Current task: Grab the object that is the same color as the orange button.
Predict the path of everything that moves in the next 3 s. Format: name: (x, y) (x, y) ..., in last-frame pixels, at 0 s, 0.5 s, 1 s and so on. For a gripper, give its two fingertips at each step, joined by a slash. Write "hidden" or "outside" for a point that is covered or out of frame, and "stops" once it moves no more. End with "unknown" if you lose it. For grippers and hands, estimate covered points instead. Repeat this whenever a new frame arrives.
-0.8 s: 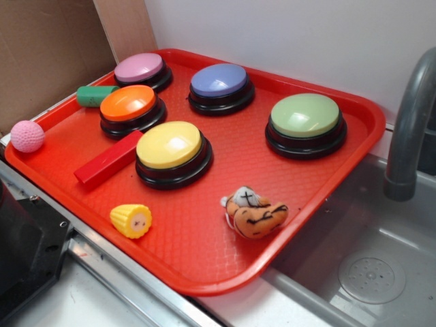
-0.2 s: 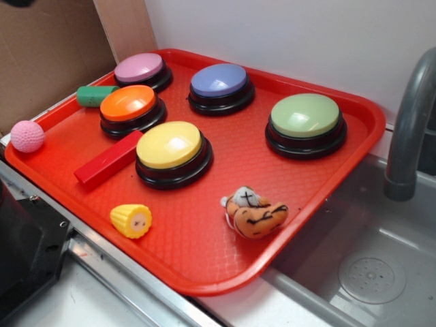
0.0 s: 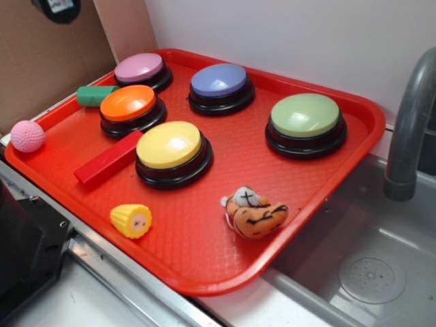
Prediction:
orange plush tiger toy: (254, 214) (254, 214) (254, 214) (256, 212) (258, 211) (258, 207) (246, 173)
robot's right gripper: outside/(71, 15) (138, 6)/(136, 36) (216, 69)/(199, 109) (253, 133)/(219, 173) (280, 183)/(244, 223) (280, 202)/(251, 234) (262, 182)/(243, 209)

